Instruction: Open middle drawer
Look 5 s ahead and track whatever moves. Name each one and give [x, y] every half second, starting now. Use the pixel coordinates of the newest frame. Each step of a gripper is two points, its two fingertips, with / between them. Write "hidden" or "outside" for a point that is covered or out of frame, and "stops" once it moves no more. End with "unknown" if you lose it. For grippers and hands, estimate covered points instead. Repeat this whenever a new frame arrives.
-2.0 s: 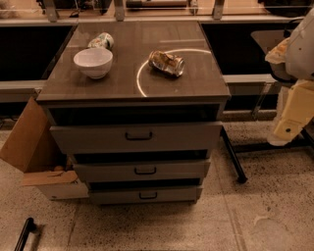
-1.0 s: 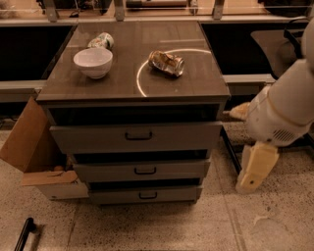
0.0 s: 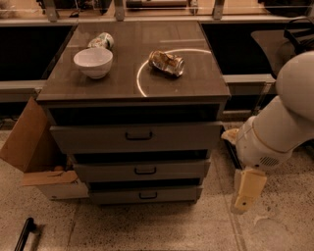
robot gripper: [222, 136]/[236, 211] [210, 154]/[227, 223] [198, 172]/[218, 235] [192, 168]/[208, 225] [185, 164]/[197, 215] [185, 165]/[198, 214] [185, 162]/[197, 208] [184, 156]/[194, 201] [182, 156]/[191, 196] [181, 158]/[187, 192] [179, 160]/[183, 188]

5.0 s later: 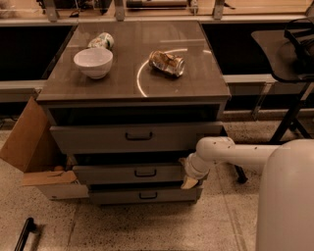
gray drawer with black handle: [142, 171] [142, 175] [142, 180] [142, 180] [142, 179] [142, 179] [142, 179] [142, 179] [142, 179] [142, 180] [142, 183]
robot gripper: [179, 160]/[183, 188] [182, 170]/[184, 188] [184, 180]/[184, 189] [182, 195]/[184, 202] [181, 210]/[183, 216] [181, 207]/[184, 215] [184, 199]/[186, 212] [186, 179]/[195, 217] [184, 170]/[197, 217] [182, 176]/[192, 215] [180, 186]/[184, 210]

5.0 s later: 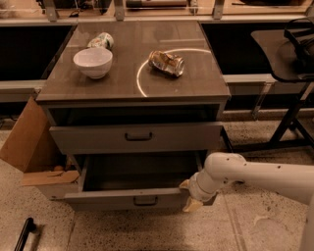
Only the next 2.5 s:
gray drawer with black handle: [142, 183] [142, 189] [142, 193] stops
robot gripper: [180, 186]/[184, 210] [180, 198]/[182, 212] [180, 207]/[182, 219] [180, 207]/[182, 219] [187, 200]/[191, 221] [193, 194]/[199, 224]

